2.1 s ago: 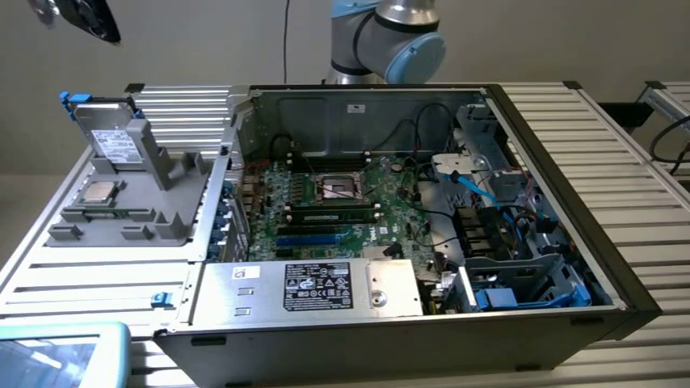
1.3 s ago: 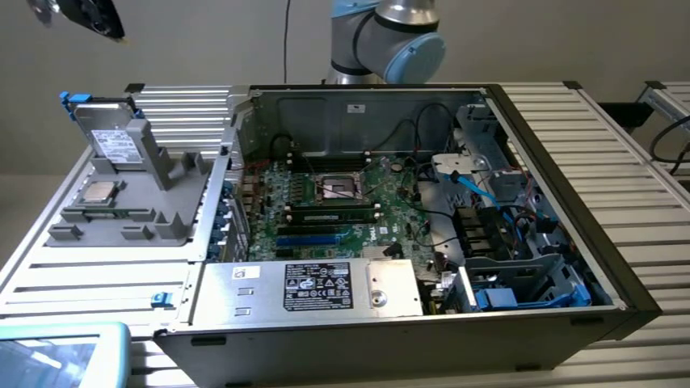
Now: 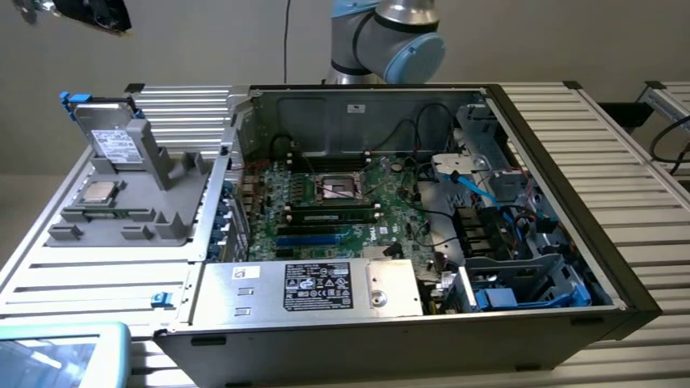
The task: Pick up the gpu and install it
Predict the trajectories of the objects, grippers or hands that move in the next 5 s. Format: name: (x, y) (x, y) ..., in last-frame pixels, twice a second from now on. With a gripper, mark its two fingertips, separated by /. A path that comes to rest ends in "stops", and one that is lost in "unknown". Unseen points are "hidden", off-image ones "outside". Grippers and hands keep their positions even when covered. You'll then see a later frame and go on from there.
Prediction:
graphics card: (73, 4) (72, 4) (71, 3) (70, 2) (69, 1) (69, 1) (68, 1) (68, 1) (73, 1) (86, 1) (106, 1)

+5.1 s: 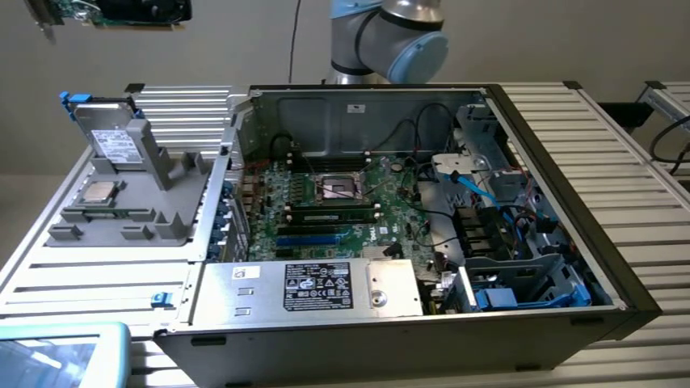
graphics card: (110, 1) (131, 1) (153, 1) (174, 1) (195, 1) (217, 1) (238, 1) (260, 1) (272, 1) (282, 2) (293, 2)

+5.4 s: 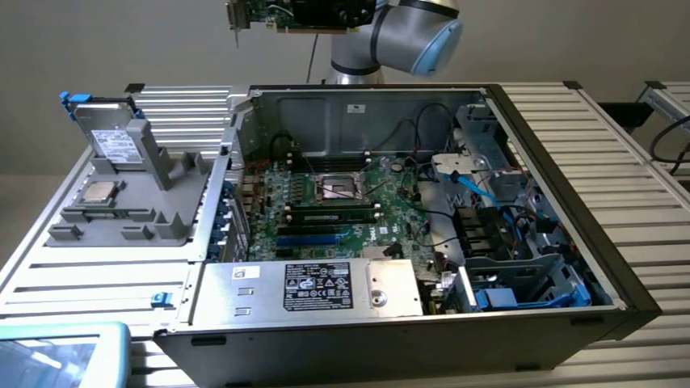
graphics card: (301, 2) (301, 4) (303, 12) (304, 30) (306, 51) (308, 73) (310, 89) (311, 101) (311, 110) (312, 119) (312, 126)
gripper: outside outside outside (315, 9)/(316, 15) (317, 35)/(318, 42) (319, 60)/(320, 68) (321, 77)/(322, 85) (321, 87)/(322, 95) (322, 96)/(323, 105) (322, 105)/(323, 114) (322, 113)/(323, 122)

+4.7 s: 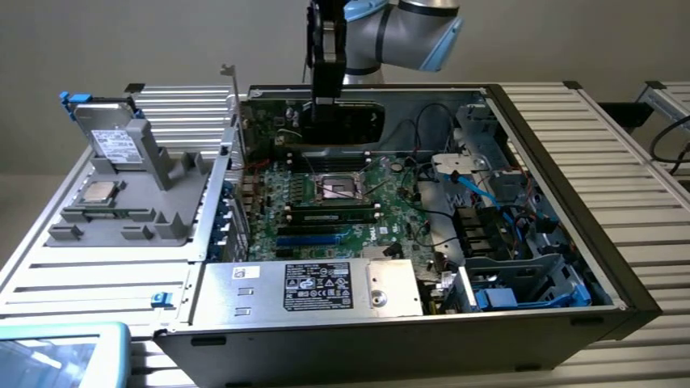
graphics card: (312, 122) (312, 129) (313, 137) (313, 143) (313, 149) (313, 155) (313, 161) (310, 167) (309, 173) (308, 181) (307, 189)
gripper: (322, 108)/(323, 117) (322, 116)/(323, 125) (323, 123)/(323, 132) (323, 130)/(324, 139) (323, 136)/(324, 146) (323, 142)/(324, 152) (323, 148)/(324, 158) (320, 154)/(321, 164) (318, 161)/(319, 170) (318, 169)/(318, 179) (318, 178)/(318, 187)

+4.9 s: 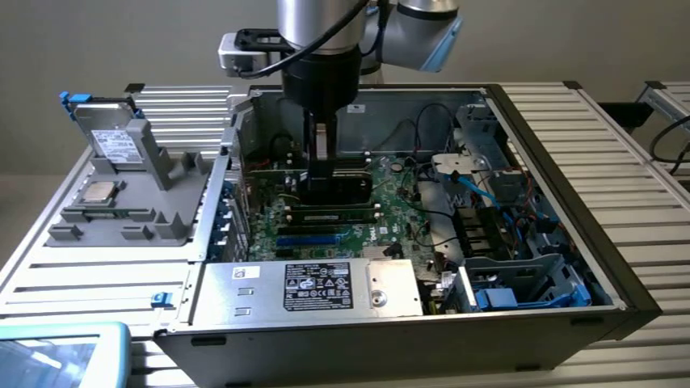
graphics card: (307, 188) (307, 197) (307, 204) (306, 209) (304, 212) (301, 214) (300, 216) (299, 220) stops
gripper: (318, 176)/(318, 186) (318, 184)/(318, 194) (318, 191)/(318, 201) (317, 196)/(318, 206) (315, 200)/(316, 210) (313, 201)/(314, 211) (312, 203)/(313, 213) (312, 208)/(312, 217) (310, 211)/(310, 221) stops

